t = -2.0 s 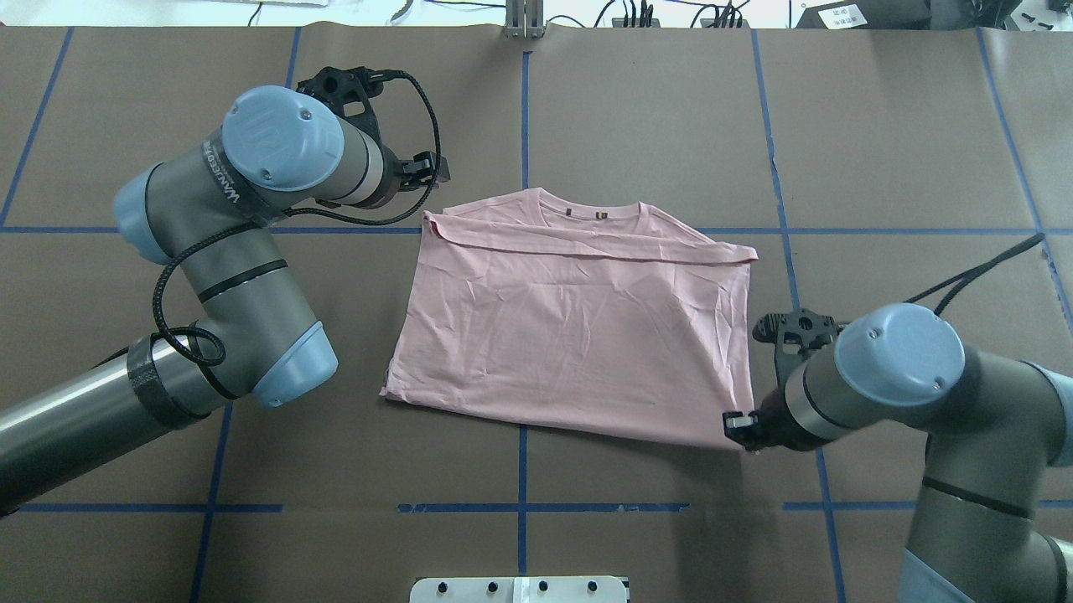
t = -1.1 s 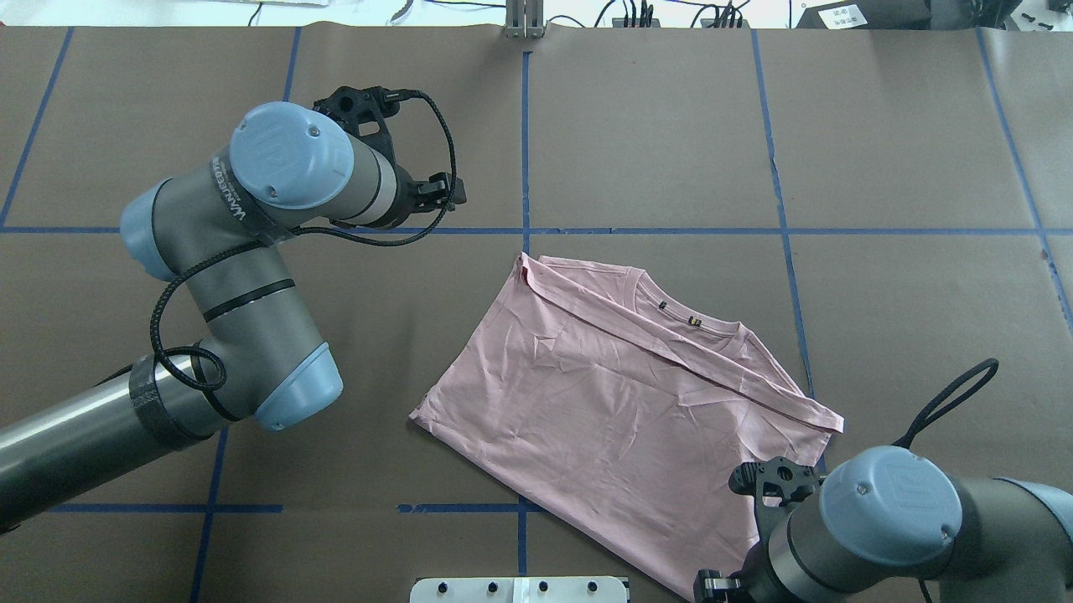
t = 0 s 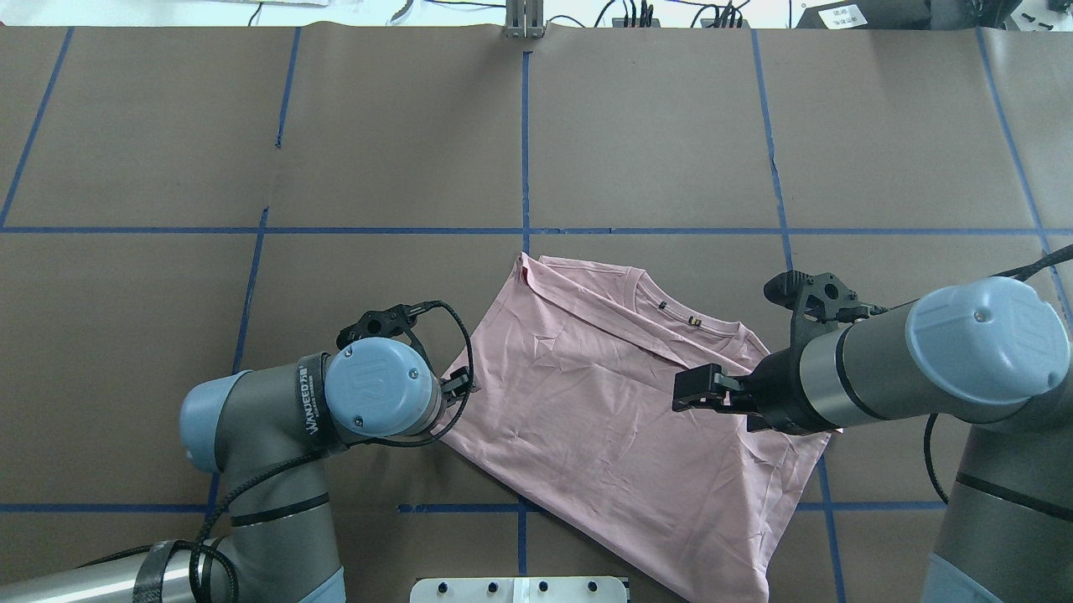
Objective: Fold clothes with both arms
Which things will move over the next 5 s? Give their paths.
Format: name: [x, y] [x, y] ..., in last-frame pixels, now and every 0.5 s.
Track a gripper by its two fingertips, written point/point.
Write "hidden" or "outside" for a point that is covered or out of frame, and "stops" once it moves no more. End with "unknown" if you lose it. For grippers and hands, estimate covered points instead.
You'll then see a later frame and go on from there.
pink shirt: [627, 417] [627, 417] [627, 417] [627, 417] [627, 417] [609, 398] [582, 376] [562, 349] [544, 321] [526, 293] [522, 288]
robot's left gripper: [397, 420]/[457, 392] [395, 429]/[455, 401] [398, 430]/[453, 404] [425, 420]/[437, 414] [430, 412]/[431, 412] [414, 362]/[415, 362] [401, 282]/[402, 281] [416, 201]/[417, 201] [433, 153]/[434, 153] [436, 136]/[437, 136] [415, 126]/[439, 120]
robot's right gripper: [677, 403]/[745, 422] [677, 399]/[745, 418] [678, 397]/[745, 416] [678, 397]/[746, 416] [678, 396]/[746, 415] [679, 393]/[747, 412] [681, 385]/[748, 405] [683, 381]/[750, 401] stops

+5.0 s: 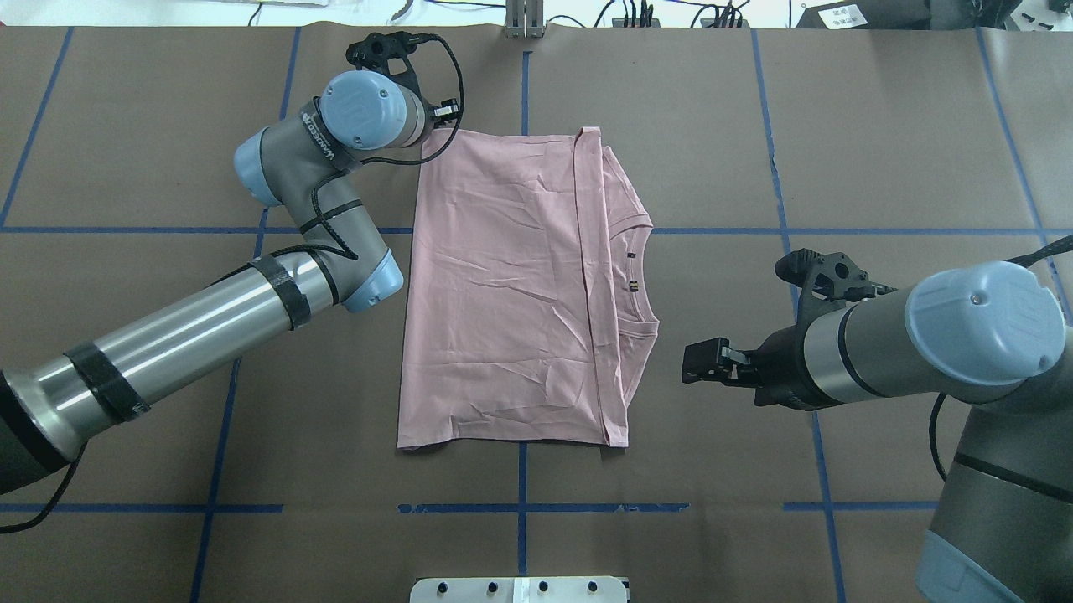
robot's left gripper: [414, 126]/[440, 119] [387, 150]/[441, 134] [375, 260]/[432, 236] [386, 391]/[444, 359] [385, 442]/[442, 407] [379, 451]/[436, 416] [382, 454]/[434, 422] [394, 448]/[427, 428] [403, 444]/[420, 433] [417, 437]/[418, 437] [424, 436]/[425, 435]
robot's right gripper: [687, 375]/[753, 396] [679, 368]/[745, 389] [678, 366]/[745, 387] [679, 365]/[745, 386] [678, 363]/[744, 383] [678, 361]/[745, 382] [680, 360]/[746, 380] [681, 356]/[747, 377] [683, 353]/[749, 374] [684, 353]/[750, 374] [677, 370]/[742, 393]

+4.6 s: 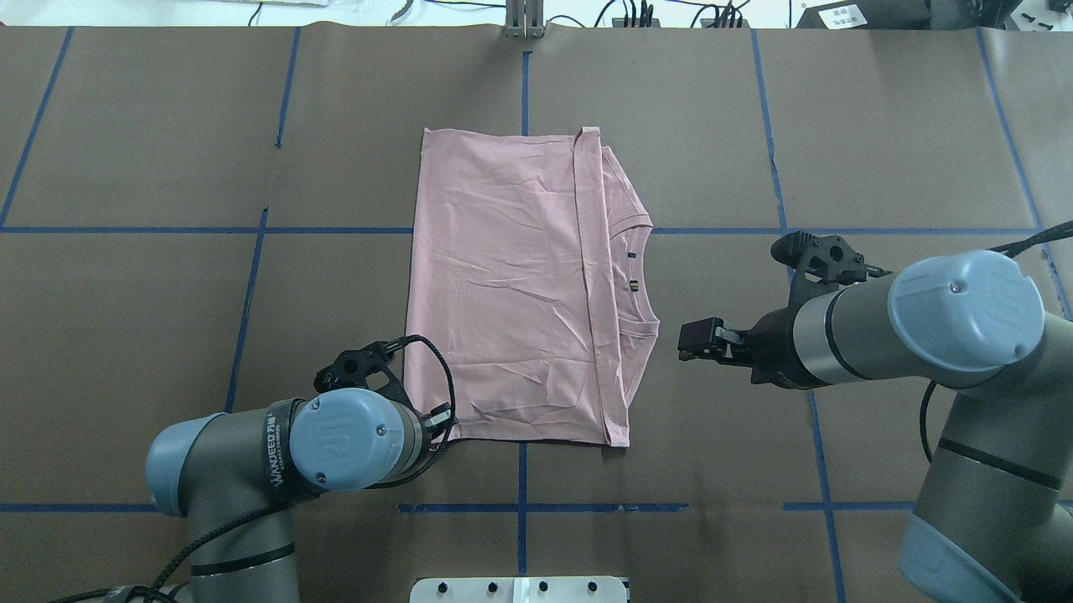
pink shirt: [521, 288] [522, 288] [523, 288] [523, 288] [523, 288] [523, 288] [525, 291] [526, 293] [527, 298] [526, 318] [522, 339]
robot's left gripper: [419, 437]/[420, 436] [424, 436]/[426, 435] [425, 436]/[426, 436] [426, 437]/[427, 436] [425, 437]/[427, 436] [425, 437]/[427, 437] [425, 437]/[426, 437] [426, 437]/[427, 437] [426, 437]/[428, 436] [424, 465]/[425, 464] [425, 498]/[426, 498]
robot's right gripper: [684, 353]/[750, 374] [666, 378]/[731, 404] [603, 383]/[663, 416] [592, 388]/[649, 421] [591, 390]/[645, 421] [595, 394]/[643, 422] [608, 405]/[626, 415] [612, 409]/[616, 411] [609, 406]/[613, 409] [622, 423]/[627, 426] [616, 448]/[620, 450]

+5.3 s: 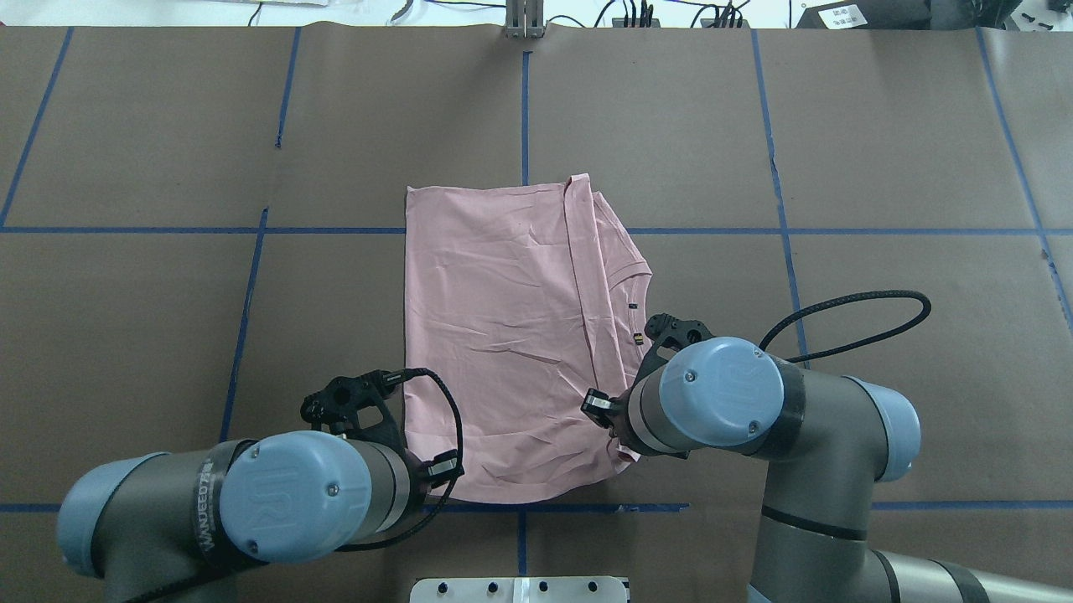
pink shirt: [520, 342] [523, 309] [524, 297] [526, 287] [528, 268] [529, 246] [530, 236] stops
robot's left gripper: [424, 481]/[426, 480] [421, 416]/[422, 416] [421, 388]/[423, 387] [421, 346]/[423, 346] [411, 218]/[416, 215] [369, 179]/[411, 158] [364, 179]/[416, 153] [291, 128]/[347, 105] [112, 57]/[175, 47] outside outside
robot's right gripper: [615, 431]/[620, 433] [613, 373]/[617, 375] [613, 348]/[617, 350] [596, 301]/[600, 304] [582, 201]/[585, 203] [588, 148]/[616, 167] [600, 115]/[647, 146] [614, 92]/[668, 116] [760, 44]/[822, 49] [989, 87]/[1059, 72] outside

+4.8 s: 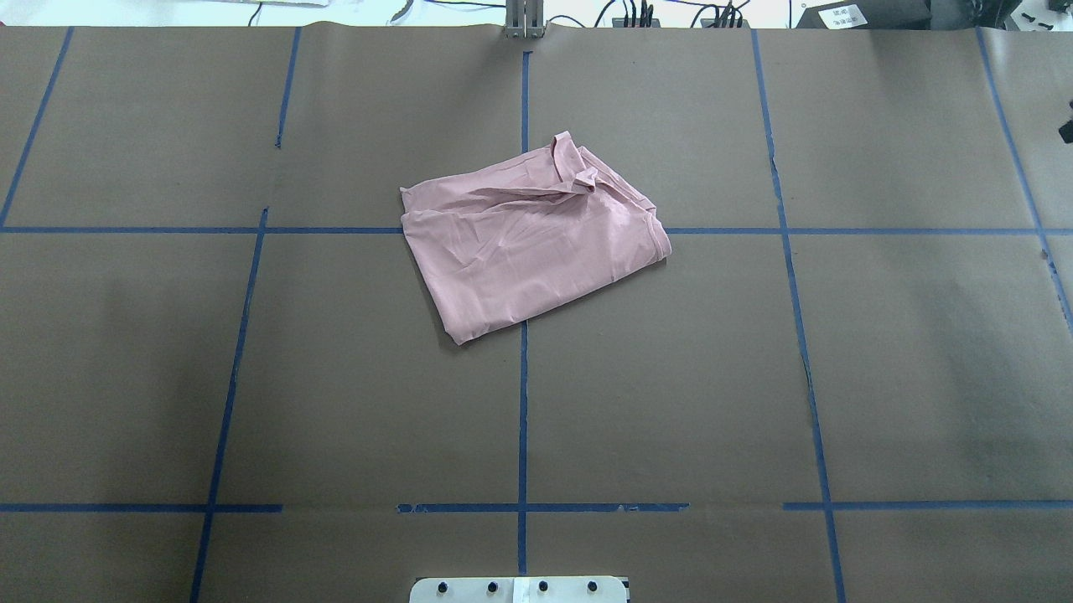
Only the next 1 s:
robot's right gripper: [1071, 142]/outside outside outside

